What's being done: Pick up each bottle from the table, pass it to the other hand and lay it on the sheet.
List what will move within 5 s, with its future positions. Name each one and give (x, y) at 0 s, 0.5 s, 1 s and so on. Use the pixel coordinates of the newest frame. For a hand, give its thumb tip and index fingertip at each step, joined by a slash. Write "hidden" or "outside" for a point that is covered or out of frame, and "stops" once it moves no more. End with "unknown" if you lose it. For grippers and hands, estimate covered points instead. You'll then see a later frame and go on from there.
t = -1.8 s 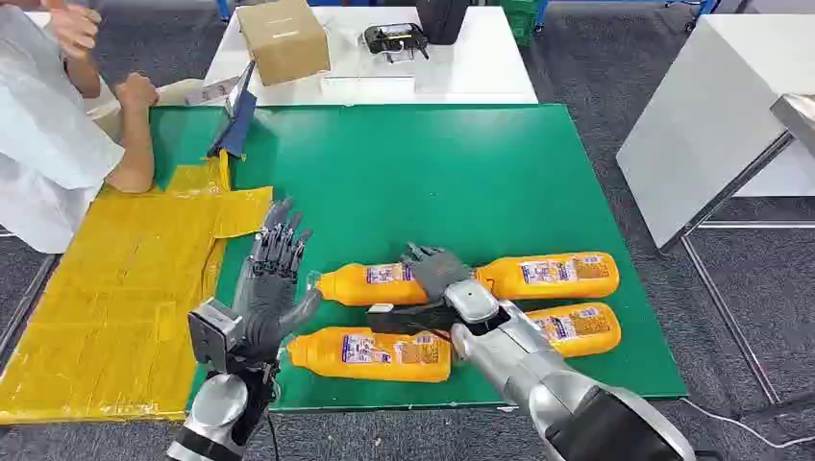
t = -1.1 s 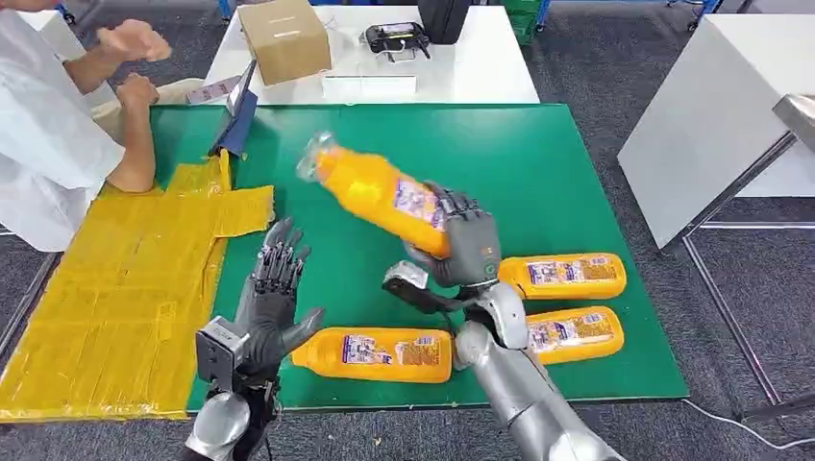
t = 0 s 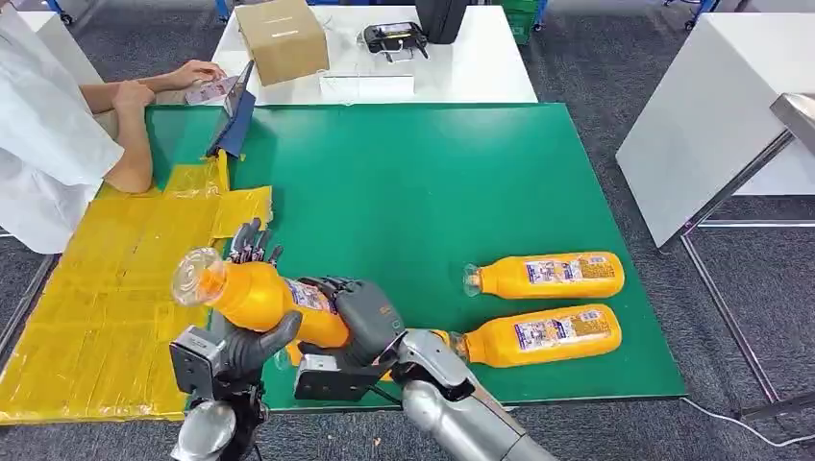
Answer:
orange detergent bottle: (266, 302) (267, 309) (252, 277) (205, 258) (201, 262) (231, 264) (233, 265) (233, 265) (237, 230) (242, 186) (247, 142)
orange detergent bottle: (371, 354) (371, 354) (371, 354) (370, 352) (369, 349) (367, 344) (382, 327) (407, 281) (380, 278) (339, 289) (299, 300)
orange detergent bottle: (540, 335) (540, 335) (540, 335) (540, 335) (538, 335) (535, 335) (549, 335) (568, 337) stops
left robot hand: (298, 316)/(279, 248) (299, 324)/(276, 265) (278, 298)/(253, 242) (249, 275)/(226, 223) (236, 259)/(207, 211) (218, 231)/(185, 190) (119, 244)/(140, 175) (150, 280)/(163, 199) (197, 302)/(201, 216) (240, 320)/(239, 229) (283, 338)/(278, 242)
right robot hand: (303, 348)/(302, 281) (300, 354)/(294, 281) (308, 371)/(305, 288) (333, 385)/(325, 307) (353, 383)/(336, 317) (363, 376)/(341, 316) (383, 358)/(363, 304) (406, 315)/(404, 256) (383, 318)/(385, 253) (350, 332)/(351, 263) (316, 347)/(316, 273)
human hand on the left: (139, 85)/(154, 97) (139, 85)/(154, 97) (139, 85)/(154, 97) (137, 86)/(153, 98) (137, 87)/(153, 98) (139, 88)/(154, 98) (130, 85)/(144, 96) (168, 193)/(184, 214) (176, 191)/(191, 212) (173, 155)/(187, 172) (170, 119)/(183, 133)

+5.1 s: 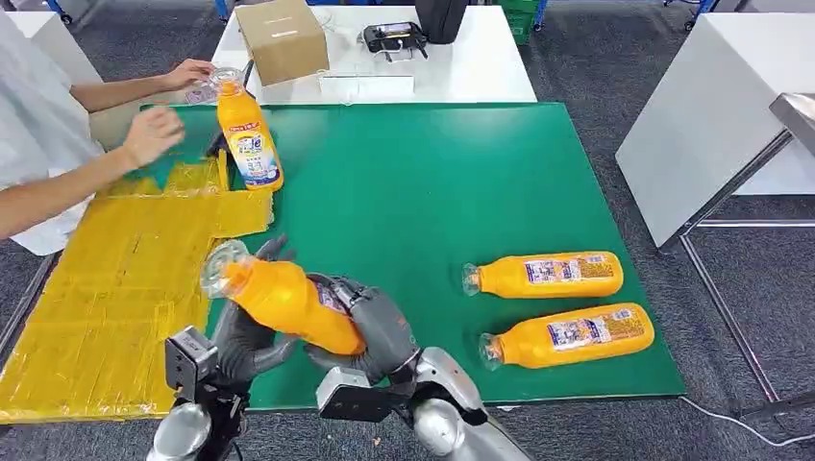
orange detergent bottle: (290, 302) (286, 302) (281, 302) (268, 288) (243, 256) (226, 244) (209, 246) (197, 259) (184, 271) stops
left robot hand: (292, 341)/(285, 245) (298, 335)/(287, 250) (303, 329)/(288, 255) (297, 306)/(275, 246) (269, 261)/(241, 213) (256, 248)/(222, 203) (250, 245)/(213, 200) (251, 249)/(213, 202) (252, 253)/(213, 204) (212, 273)/(198, 200) (144, 305)/(174, 192)
right robot hand: (309, 350)/(309, 275) (305, 357)/(309, 277) (300, 364)/(309, 279) (300, 365)/(314, 273) (316, 348)/(341, 249) (338, 332)/(378, 236) (381, 317)/(415, 227) (434, 304)/(448, 222) (487, 291)/(482, 216) (530, 286)/(525, 223) (566, 288)/(574, 237)
human hand on the left: (169, 112)/(182, 125) (181, 103)/(194, 115) (192, 93)/(206, 105) (201, 85)/(215, 97) stops

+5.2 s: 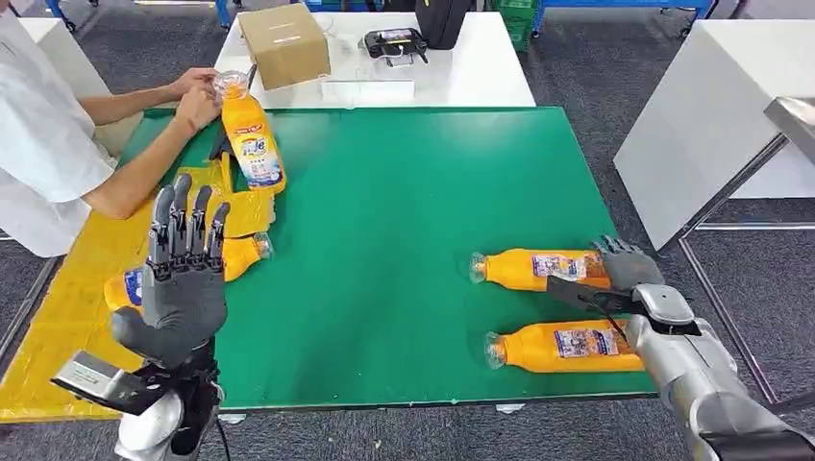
orange detergent bottle: (183, 276) (179, 278) (174, 273) (160, 218) (147, 163) (139, 118) (149, 118) stops
orange detergent bottle: (555, 270) (533, 270) (504, 271) (415, 277) (326, 283) (254, 291) (259, 304) (290, 315) (307, 323) (301, 312) (295, 301)
left robot hand: (117, 317)/(164, 188) (178, 309)/(165, 187) (231, 302)/(170, 188) (241, 306)/(205, 202) (251, 309)/(241, 216) (255, 315)/(267, 230) (249, 329)/(258, 247) (282, 336)/(253, 277) (303, 332)/(274, 277) (295, 318)/(263, 266) (288, 303)/(251, 255)
right robot hand: (581, 289)/(593, 243) (556, 291)/(564, 243) (526, 294)/(531, 245) (449, 315)/(453, 256) (372, 335)/(375, 267) (307, 355)/(309, 281) (294, 372)/(297, 303) (294, 382)/(313, 325) (302, 391)/(325, 335) (308, 387)/(324, 322) (315, 383)/(324, 309)
human hand on the left: (206, 90)/(220, 101) (201, 93)/(215, 103) (194, 96)/(208, 106) (174, 111)/(195, 119) (155, 126)/(182, 132) (135, 135)/(163, 143) (130, 117)/(143, 133) (190, 82)/(204, 93) (197, 89)/(213, 99) stops

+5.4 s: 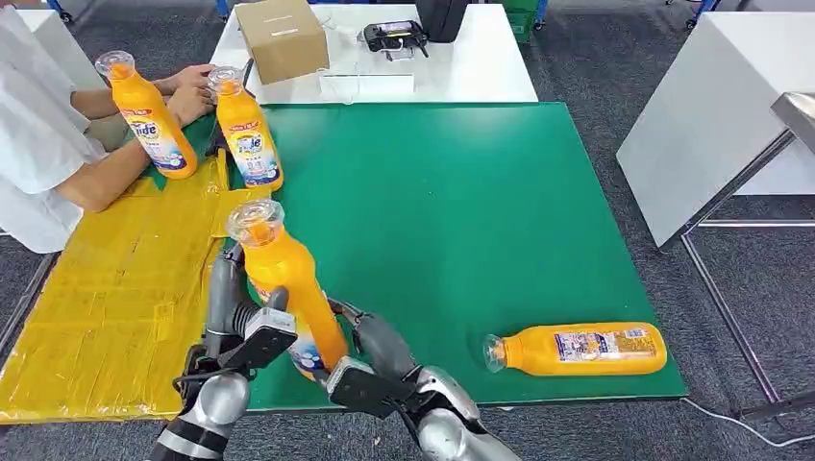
orange detergent bottle: (290, 293) (273, 289) (264, 278) (225, 223) (214, 225) (221, 266) (219, 265) (218, 276) stops
left robot hand: (281, 292)/(242, 246) (278, 283)/(234, 238) (283, 271)/(237, 227) (253, 226)/(208, 178) (253, 235)/(220, 184) (273, 281)/(261, 226) (259, 276)/(253, 214) (295, 301)/(315, 254) (293, 315)/(317, 272) (277, 323)/(300, 282) (262, 332)/(282, 291)
right robot hand: (320, 379)/(323, 298) (312, 350)/(309, 285) (311, 344)/(308, 280) (309, 343)/(306, 278) (303, 349)/(304, 273) (295, 358)/(300, 264) (305, 364)/(315, 262) (390, 358)/(386, 273) (462, 362)/(456, 284) (526, 369)/(522, 294) (591, 376)/(589, 305)

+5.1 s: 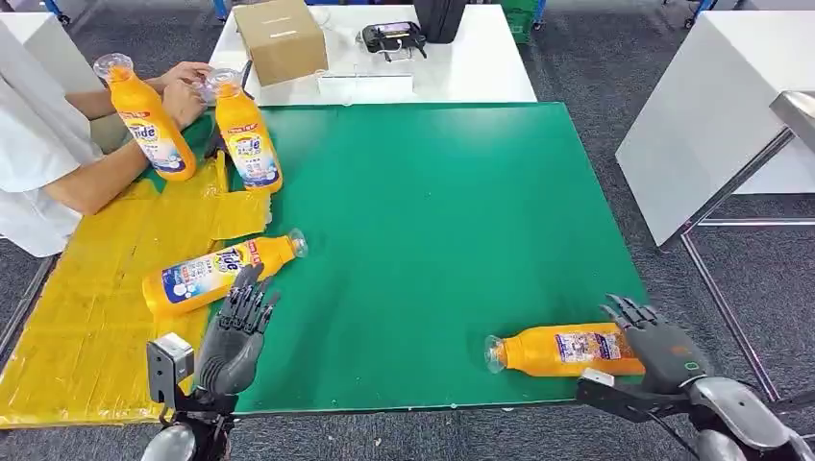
orange detergent bottle: (220, 274) (220, 274) (228, 280) (75, 120) (75, 93) (113, 100) (121, 102) stops
orange detergent bottle: (579, 349) (556, 323) (545, 303) (504, 283) (429, 269) (346, 257) (299, 276) (294, 282) (265, 229) (182, 251) (172, 273)
left robot hand: (259, 334)/(279, 293) (275, 335)/(286, 288) (283, 331)/(294, 285) (292, 334)/(301, 289) (314, 321)/(310, 267) (339, 303)/(320, 239) (332, 299)/(313, 237) (328, 305)/(310, 247) (297, 255)/(247, 200) (259, 262)/(228, 219) (235, 293)/(216, 233)
right robot hand: (604, 377)/(602, 307) (559, 354)/(561, 288) (541, 331)/(551, 281) (518, 313)/(520, 260) (447, 307)/(449, 252) (365, 304)/(369, 248) (321, 317)/(323, 260) (316, 327)/(319, 263) (349, 327)/(379, 236) (472, 294)/(531, 214) (465, 294)/(539, 217)
human hand on the left: (191, 83)/(206, 94) (125, 145)/(140, 161) (182, 269)/(196, 312) (96, 146)/(120, 159) (88, 119)/(108, 129) (98, 116)/(112, 129) (117, 46)/(131, 53) (132, 55)/(147, 66) (138, 60)/(153, 71) (132, 61)/(148, 73) (134, 66)/(149, 77)

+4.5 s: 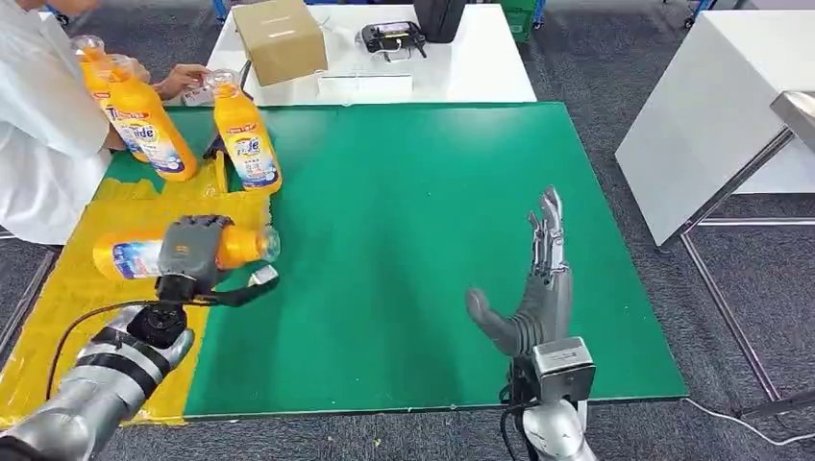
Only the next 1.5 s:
orange detergent bottle: (182, 251) (172, 273) (180, 260) (174, 262)
left robot hand: (259, 262)/(228, 219) (235, 293)/(216, 233) (246, 307)/(229, 242) (239, 348)/(195, 289)
right robot hand: (472, 294)/(531, 214) (465, 294)/(539, 217) (478, 314)/(554, 243) (497, 363)/(563, 298)

